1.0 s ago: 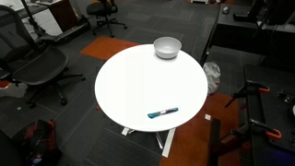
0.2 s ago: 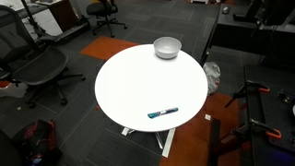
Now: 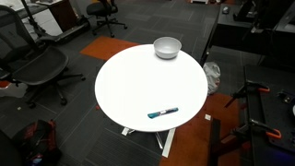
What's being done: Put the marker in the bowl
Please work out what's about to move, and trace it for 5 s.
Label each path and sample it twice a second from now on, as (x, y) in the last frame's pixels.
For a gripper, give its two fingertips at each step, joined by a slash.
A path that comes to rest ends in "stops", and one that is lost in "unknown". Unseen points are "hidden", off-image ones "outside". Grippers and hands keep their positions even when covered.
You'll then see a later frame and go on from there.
teal marker: (163, 113) (163, 113) (163, 113) (163, 113) (163, 113) (163, 113) (163, 113) (163, 113) (163, 113) (162, 112) (161, 107)
gripper: (238, 20)/(246, 38) (204, 38)/(212, 58) (185, 68)/(196, 90) (174, 85)/(184, 105) (166, 92)/(177, 111) (162, 96)/(172, 115) (158, 100)/(168, 117) (158, 101)/(168, 118) (157, 101)/(167, 118) (159, 106)/(165, 117) (160, 109)/(162, 113)

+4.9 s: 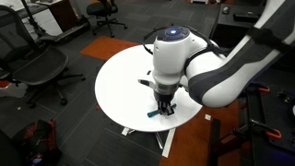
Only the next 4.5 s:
teal marker: (162, 110) (159, 97) (158, 69) (163, 46) (169, 33) (170, 30) (169, 30) (168, 35) (167, 42) (166, 49)
gripper: (160, 109)/(162, 113) (158, 101)/(159, 105) (155, 68)/(155, 71) (162, 43)/(162, 46) (169, 31)/(169, 34) (170, 29)/(170, 31) (169, 30)/(168, 32) (169, 33)/(168, 35) (168, 34)/(166, 40) (168, 31)/(166, 40)

